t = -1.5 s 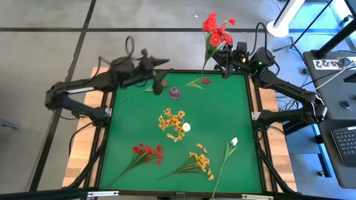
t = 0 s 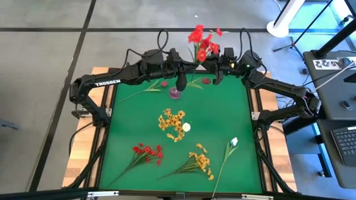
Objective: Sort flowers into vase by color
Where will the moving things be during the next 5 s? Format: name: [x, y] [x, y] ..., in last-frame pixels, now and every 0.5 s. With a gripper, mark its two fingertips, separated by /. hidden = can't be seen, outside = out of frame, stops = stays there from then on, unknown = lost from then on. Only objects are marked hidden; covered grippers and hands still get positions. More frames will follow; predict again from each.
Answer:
red flower bunch: [202, 47] [185, 45] [167, 43] [162, 57] [170, 61] [170, 61] [170, 61] [170, 61] [171, 62] [174, 71] [179, 75]
robot's left gripper: [196, 65]/[196, 65] [183, 54]/[183, 54] [165, 58]/[165, 58] [167, 72]/[167, 72] [172, 76]/[172, 76] [173, 77]/[173, 77] [174, 80]/[174, 80] [173, 76]/[174, 76] [174, 76]/[174, 77] [174, 78]/[175, 80] [169, 79]/[173, 86]
robot's right gripper: [198, 60]/[198, 58] [209, 64]/[210, 51] [217, 68]/[219, 57] [216, 69]/[218, 59] [215, 69]/[217, 59] [215, 69]/[217, 59] [215, 69]/[217, 59] [215, 69]/[217, 59] [211, 70]/[213, 60] stops

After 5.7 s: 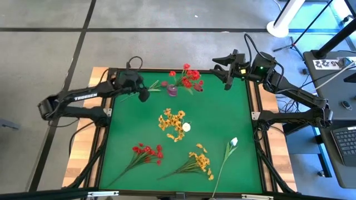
dark red tulip: [149, 90] [149, 90] [149, 91] [148, 78] [150, 69] [163, 65] [169, 62] [172, 66] [169, 65] [164, 63] [152, 69]
robot's left gripper: [144, 83]/[149, 88] [148, 88]/[152, 93] [148, 90]/[150, 93] [147, 81]/[147, 81] [153, 74]/[153, 74] [165, 68]/[165, 68] [171, 64]/[171, 64] [172, 65]/[172, 66] [171, 69]/[174, 74] [154, 72]/[158, 81] [145, 97]/[148, 107]

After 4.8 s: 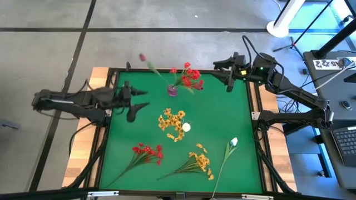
robot's left gripper: [148, 94]/[149, 103] [147, 107]/[149, 118] [158, 144]/[157, 156] [162, 166]/[160, 177] [162, 164]/[160, 175] [153, 137]/[152, 148] [151, 133]/[151, 144] [151, 132]/[152, 143] [152, 131]/[152, 143] [153, 127]/[154, 138] [153, 127]/[153, 138]
robot's right gripper: [211, 73]/[214, 64] [218, 74]/[219, 64] [231, 76]/[231, 66] [225, 78]/[226, 70] [233, 85]/[231, 76] [229, 119]/[225, 108] [226, 168]/[222, 154] [222, 175]/[225, 165] [228, 167]/[236, 161] [222, 160]/[230, 156] [224, 159]/[232, 155]

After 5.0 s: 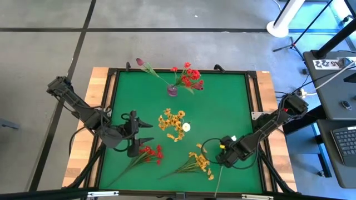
white tulip: [226, 157] [227, 154] [229, 131] [226, 112] [219, 107] [212, 105] [207, 104] [205, 104] [203, 105] [201, 107] [194, 113]
robot's right gripper: [224, 159]/[232, 155] [229, 157]/[231, 156] [224, 139]/[225, 138] [221, 115]/[221, 115] [199, 134]/[199, 134] [195, 113]/[195, 113] [204, 106]/[204, 106] [198, 107]/[198, 107] [194, 106]/[194, 104] [186, 116]/[186, 106] [186, 116]/[186, 106]

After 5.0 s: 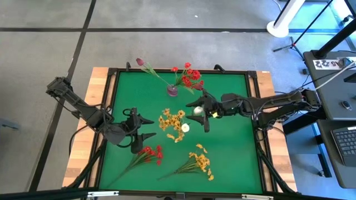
yellow flower bunch: [194, 164] [194, 164] [194, 164] [194, 164] [194, 164] [194, 164] [195, 165] [188, 153] [199, 123] [209, 103] [214, 102]
robot's left gripper: [154, 123]/[156, 134] [154, 123]/[156, 134] [161, 145]/[159, 158] [174, 165]/[173, 176] [172, 166]/[173, 176] [173, 166]/[174, 172] [174, 168]/[174, 169] [159, 156]/[159, 156] [171, 123]/[171, 123] [186, 117]/[186, 117] [189, 117]/[189, 117]
robot's right gripper: [186, 116]/[186, 106] [197, 106]/[198, 96] [217, 112]/[216, 101] [216, 116]/[216, 106] [216, 112]/[216, 102] [216, 112]/[217, 101] [218, 111]/[219, 100] [227, 110]/[225, 98] [204, 125]/[201, 112] [197, 124]/[193, 110] [195, 117]/[193, 112]

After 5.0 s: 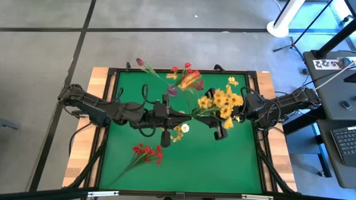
white tulip: [195, 115] [195, 115] [195, 115] [195, 115] [195, 115] [194, 116] [187, 118] [183, 120] [183, 121] [184, 120] [184, 118]
yellow flower bunch: [213, 102] [224, 94] [245, 85] [225, 91] [220, 96] [217, 103] [204, 107] [193, 111] [186, 113] [185, 112] [186, 108]
yellow flower bunch: [173, 123] [173, 123] [173, 123] [173, 123] [173, 123] [173, 123] [171, 120] [171, 118] [172, 116] [175, 112] [175, 113]
white tulip: [185, 128] [185, 128] [185, 128] [185, 128] [185, 128] [184, 128] [180, 128] [177, 128] [178, 127] [175, 123] [176, 122]
robot's left gripper: [190, 117]/[190, 117] [179, 109]/[180, 114] [144, 114]/[146, 122] [147, 114]/[148, 121] [151, 110]/[151, 113] stops
robot's right gripper: [195, 118]/[193, 111] [201, 106]/[201, 106] [226, 98]/[226, 97] [217, 98]/[217, 97] [212, 107]/[212, 107] [206, 113]/[206, 113] [195, 115]/[195, 115] [185, 118]/[185, 118] [185, 120]/[185, 119] [187, 121]/[187, 121] [187, 127]/[187, 119]

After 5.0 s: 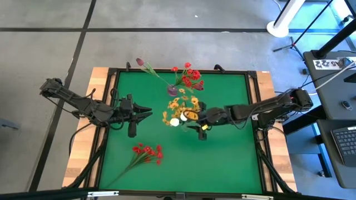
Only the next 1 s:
robot's right gripper: [187, 127]/[187, 119] [190, 126]/[191, 116] [194, 124]/[195, 114]

